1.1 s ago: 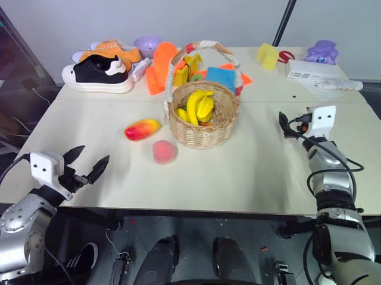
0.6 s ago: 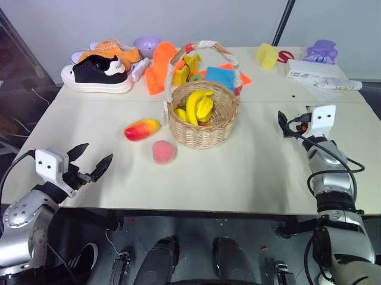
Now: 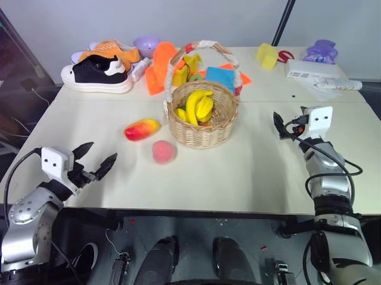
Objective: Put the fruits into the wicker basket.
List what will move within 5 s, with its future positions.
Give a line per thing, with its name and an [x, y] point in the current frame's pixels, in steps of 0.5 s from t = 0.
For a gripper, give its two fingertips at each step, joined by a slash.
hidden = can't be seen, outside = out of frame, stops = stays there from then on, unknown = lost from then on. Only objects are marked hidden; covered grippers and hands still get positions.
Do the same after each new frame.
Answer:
pink peach: [164, 152] [164, 152] [164, 152] [164, 152] [164, 152] [164, 149] [172, 123] [192, 101] [205, 109] [209, 114] [213, 115]
left gripper: [94, 142]/[117, 153] [116, 132]/[139, 145] [129, 132]/[149, 144] [148, 134]/[165, 149] [158, 136]/[173, 153] [163, 139]/[177, 155] [170, 114]/[186, 128] [192, 90]/[210, 101] [172, 103]/[192, 114] [139, 113]/[160, 125] [116, 114]/[138, 124]
right gripper: [274, 112]/[301, 106] [258, 140]/[279, 127] [244, 174]/[259, 148] [236, 185]/[245, 155] [229, 181]/[239, 151] [226, 179]/[236, 150] [227, 163]/[241, 136] [232, 139]/[251, 115] [228, 144]/[246, 120] [220, 160]/[234, 133] [213, 174]/[223, 143]

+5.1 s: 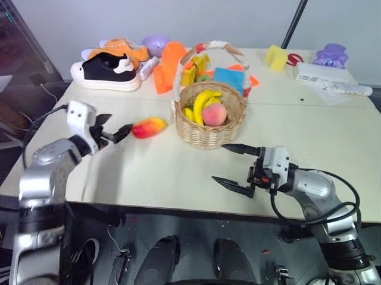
pink peach: [214, 115] [209, 114] [208, 114] [208, 114] [208, 114] [208, 114] [208, 114] [208, 114] [242, 113] [320, 117] [345, 135]
red and yellow mango: [148, 128] [145, 128] [143, 122] [183, 87] [193, 86] [194, 96] [196, 100] [193, 99] [224, 97] [299, 99] [325, 111]
wicker basket: [210, 109] [205, 108] [204, 108] [204, 108] [204, 108] [204, 108] [204, 108] [203, 107] [240, 105] [321, 107] [341, 121]
yellow banana: [202, 103] [197, 103] [195, 103] [195, 103] [195, 103] [195, 103] [195, 103] [195, 103] [235, 100] [323, 99] [351, 115]
yellow starfruit: [211, 107] [206, 107] [205, 107] [205, 107] [205, 107] [205, 107] [205, 107] [205, 107] [243, 106] [327, 109] [351, 127]
left gripper: [112, 115]/[133, 124] [140, 117]/[153, 130] [141, 117]/[153, 128] [177, 86]/[194, 95] [170, 92]/[189, 103] [150, 110]/[170, 124] [127, 125]/[149, 142] [116, 137]/[139, 154] [134, 129]/[154, 148] [165, 119]/[178, 141] [172, 121]/[184, 144]
right gripper: [211, 176]/[221, 145] [210, 173]/[221, 143] [212, 173]/[224, 143] [223, 138]/[244, 113] [227, 122]/[251, 101] [228, 113]/[254, 96] [228, 98]/[251, 87] [228, 91]/[241, 87] [274, 92]/[282, 90] [361, 104]/[369, 102] [373, 121]/[380, 120]

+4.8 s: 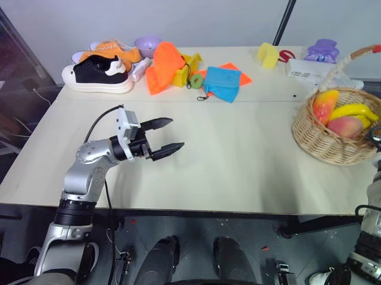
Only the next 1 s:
pink peach: [345, 128] [345, 144] [342, 144]
yellow banana: [352, 111] [349, 121] [346, 119]
yellow starfruit: [354, 123] [347, 132] [346, 132]
left gripper: [173, 120]/[185, 143] [171, 123]/[183, 145] [144, 125]/[161, 142]
right gripper: [374, 122]/[380, 119] [371, 121]/[380, 122] [267, 135]/[304, 127]

